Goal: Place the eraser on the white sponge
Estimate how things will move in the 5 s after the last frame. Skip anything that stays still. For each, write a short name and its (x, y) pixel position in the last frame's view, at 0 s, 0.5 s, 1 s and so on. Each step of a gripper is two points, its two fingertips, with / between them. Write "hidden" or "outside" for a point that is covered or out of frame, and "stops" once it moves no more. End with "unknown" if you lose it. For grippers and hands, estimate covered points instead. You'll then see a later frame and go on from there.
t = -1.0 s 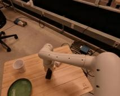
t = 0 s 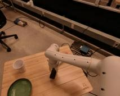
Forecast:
black eraser: (53, 74) (54, 73) (56, 72) (55, 70) (55, 68) (54, 66) (53, 63) (52, 61) (52, 59) (52, 60) (53, 60)
robot's right gripper: (55, 71)/(56, 71) (56, 70)/(57, 70) (58, 70)/(58, 70) (56, 68)/(57, 68) (56, 63)/(57, 63) (55, 57)/(56, 57) (54, 57)/(55, 57) (53, 57)/(54, 57) (54, 58)/(55, 58) (54, 58)/(55, 58) (55, 59)/(55, 59)

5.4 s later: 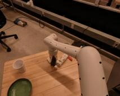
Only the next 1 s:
robot's right gripper: (55, 60)/(56, 60) (55, 60)/(56, 60) (52, 60)/(59, 60)

